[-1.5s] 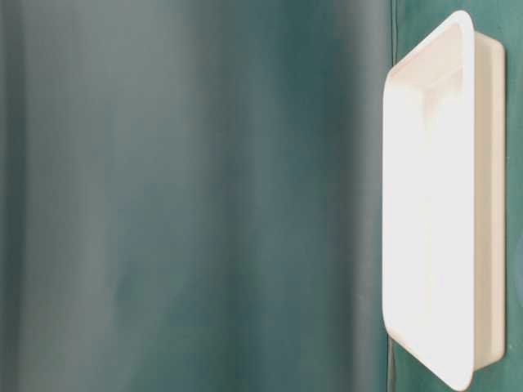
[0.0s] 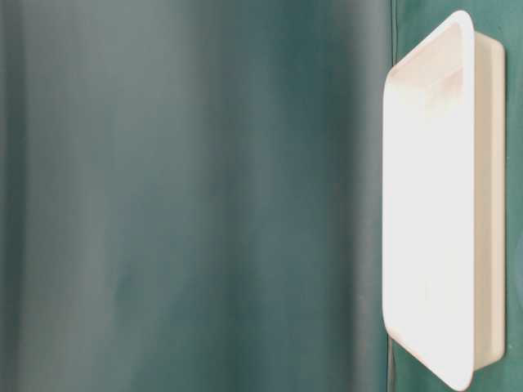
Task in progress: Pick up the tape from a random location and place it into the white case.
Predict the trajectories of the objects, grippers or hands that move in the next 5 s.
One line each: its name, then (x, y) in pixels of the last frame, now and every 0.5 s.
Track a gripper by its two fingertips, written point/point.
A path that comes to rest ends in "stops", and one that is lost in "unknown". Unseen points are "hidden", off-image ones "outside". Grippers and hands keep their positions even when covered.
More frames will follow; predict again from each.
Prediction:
left gripper: outside outside outside outside (181, 256)/(159, 355) (206, 193)/(202, 282) (267, 188)/(294, 269) (365, 198)/(440, 292) (373, 198)/(448, 294) (415, 201)/(503, 303) (445, 209)/(521, 336)

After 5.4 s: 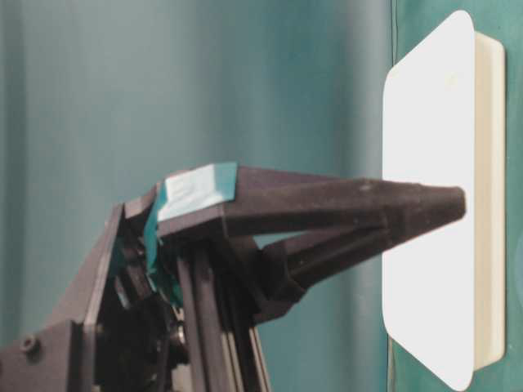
left gripper: (463, 202)/(521, 390) (478, 200)/(521, 390) (493, 198)/(521, 390) outside outside outside outside outside outside outside outside

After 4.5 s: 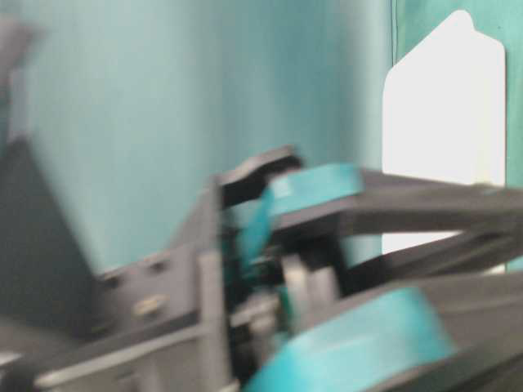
white tape roll: hidden hidden hidden (170, 377) (185, 344) (201, 311) (217, 279) (229, 278) (234, 300) (246, 230) (244, 210)
left gripper: outside outside outside (178, 313)/(190, 368) (190, 285)/(200, 329) (201, 257)/(211, 291) (215, 244)/(221, 264) (228, 269)/(232, 277) (235, 298)/(239, 302) (247, 231)/(250, 234) (245, 212)/(248, 214)

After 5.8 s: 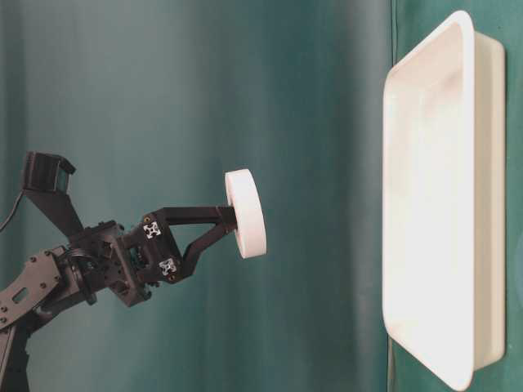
white tape roll: (246, 214) (280, 211) (374, 215) (423, 217) (434, 218) (439, 219) stops
left gripper: (247, 215)/(250, 217) (280, 213)/(283, 215) (376, 216)/(379, 217) (424, 218)/(428, 220) (432, 216)/(436, 218) (401, 209)/(408, 211) (330, 207)/(335, 209) (308, 211)/(320, 216) (312, 217)/(336, 225) (220, 262)/(234, 277) outside

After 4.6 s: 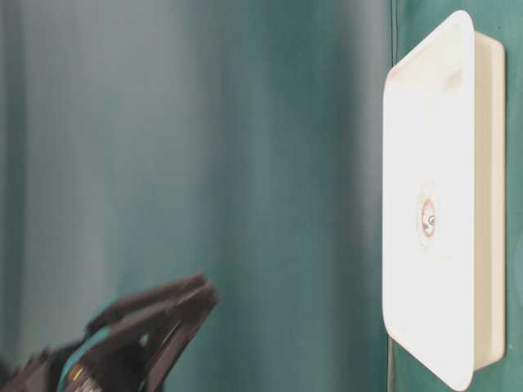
right gripper: outside outside outside outside outside outside (205, 98)/(220, 68) (247, 164)/(265, 146) (289, 230)/(311, 224) (334, 258)/(352, 255) (375, 259)/(385, 250)

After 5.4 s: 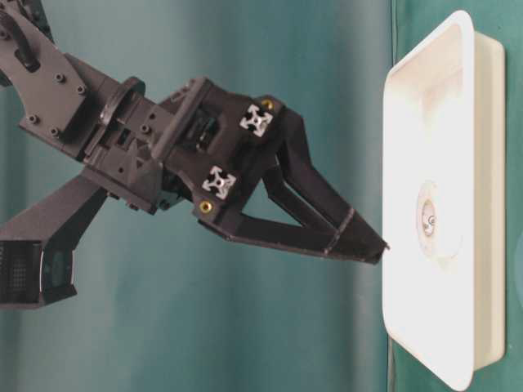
teal tape roll: (521, 271) (521, 271) (521, 271) hidden hidden hidden hidden hidden hidden (440, 282) (323, 258)
right gripper: (375, 259)/(385, 250) (375, 262)/(385, 253) (427, 268)/(439, 263) outside outside outside outside outside outside (459, 292)/(465, 296) (333, 269)/(338, 271)

